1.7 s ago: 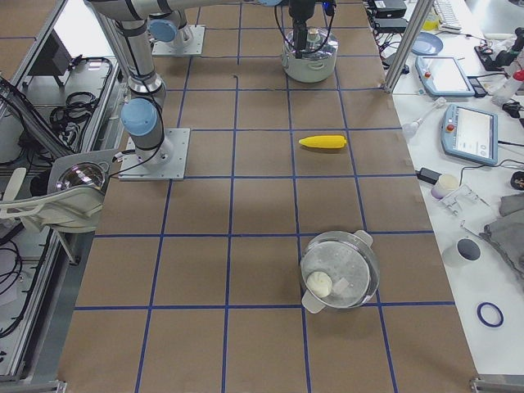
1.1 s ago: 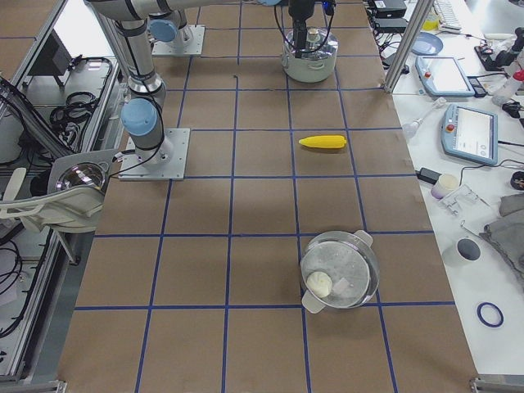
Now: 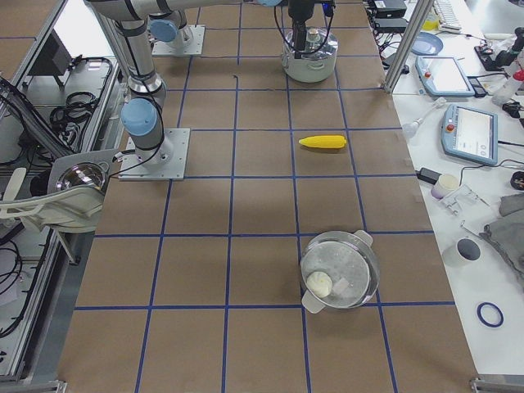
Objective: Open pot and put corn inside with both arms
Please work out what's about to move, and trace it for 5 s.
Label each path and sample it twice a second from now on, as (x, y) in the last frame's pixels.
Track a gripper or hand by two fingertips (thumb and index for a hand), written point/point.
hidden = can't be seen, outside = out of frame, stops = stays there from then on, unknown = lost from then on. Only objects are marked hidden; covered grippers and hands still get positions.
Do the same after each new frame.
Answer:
yellow corn cob: (323, 142) (323, 142) (323, 142) (323, 142) (323, 142) (323, 142) (323, 142) (324, 141) (324, 141) (325, 140) (327, 128)
glass pot lid: (311, 40) (311, 40) (311, 40) (311, 40) (311, 40) (311, 40) (311, 40) (311, 40) (311, 40) (311, 40) (311, 26)
human hand: outside outside outside outside (510, 29)/(507, 27) (498, 34)/(493, 33) (488, 35)/(483, 31) stops
robot's left gripper: outside outside outside outside outside outside (299, 2)/(302, 11) (320, 20)/(323, 30) (317, 28)/(319, 39) (313, 32)/(314, 41) (314, 23)/(315, 29)
robot's right gripper: (296, 43)/(297, 59) (296, 45)/(298, 61) (306, 60)/(308, 76) (317, 91)/(319, 108) (325, 117)/(327, 134) (329, 129)/(331, 145) (328, 133)/(329, 150) (326, 132)/(328, 149) (325, 135)/(327, 149) (328, 137)/(329, 145) (331, 131)/(331, 137)

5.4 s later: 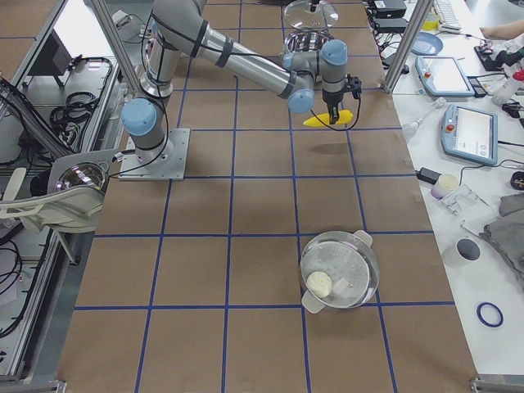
yellow corn cob: (329, 119) (326, 72) (322, 41) (318, 46) (314, 50) (311, 53) stops
glass pot lid: (310, 15) hidden hidden hidden hidden (288, 26) stops
robot's left gripper: (312, 5)/(313, 11) outside (295, 1)/(295, 5) (291, 12)/(291, 16) (291, 16)/(291, 20) (292, 11)/(291, 20) outside/(293, 1) outside outside outside outside
robot's right gripper: (332, 116)/(333, 122) (331, 76)/(332, 82) (325, 30)/(325, 35) (316, 20)/(315, 25) (314, 23)/(313, 32) (314, 21)/(313, 34) (321, 22)/(323, 36) (311, 33)/(315, 48) (302, 37)/(307, 52) (303, 40)/(307, 55) (303, 41)/(308, 56)

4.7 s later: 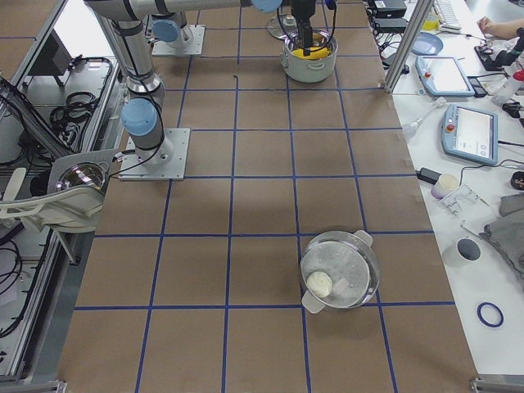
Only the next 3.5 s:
human hand: (484, 31)/(479, 24) (487, 29)/(483, 24) (499, 29)/(496, 24) (512, 29)/(510, 25) (516, 31)/(514, 27) (514, 32)/(512, 29) (513, 34)/(510, 31) (513, 36)/(509, 33)

